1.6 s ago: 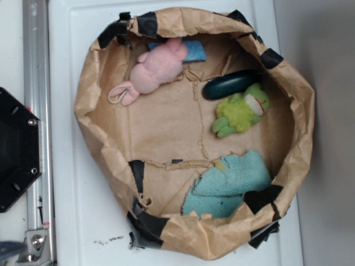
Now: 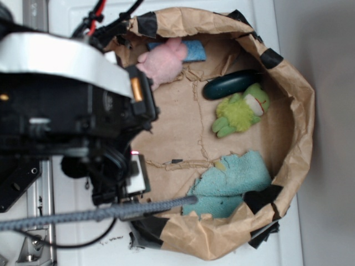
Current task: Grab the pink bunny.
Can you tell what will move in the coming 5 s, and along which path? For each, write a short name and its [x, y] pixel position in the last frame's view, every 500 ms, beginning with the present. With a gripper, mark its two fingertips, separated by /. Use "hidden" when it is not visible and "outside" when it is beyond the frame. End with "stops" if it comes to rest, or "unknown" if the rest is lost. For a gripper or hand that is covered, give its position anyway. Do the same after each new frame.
pink plush bunny: [155, 69] hidden [155, 69] hidden [155, 77] [156, 84] [161, 106] [163, 122] stops
robot's right gripper: [122, 92]/[140, 168] [158, 63]/[179, 121] [156, 46]/[179, 97] [156, 50]/[176, 97] [139, 54]/[152, 96] [137, 63]/[145, 90] [137, 75]/[141, 89] [184, 109]/[188, 124] [189, 93]/[192, 109] [173, 61]/[170, 94] [183, 92]/[167, 136]

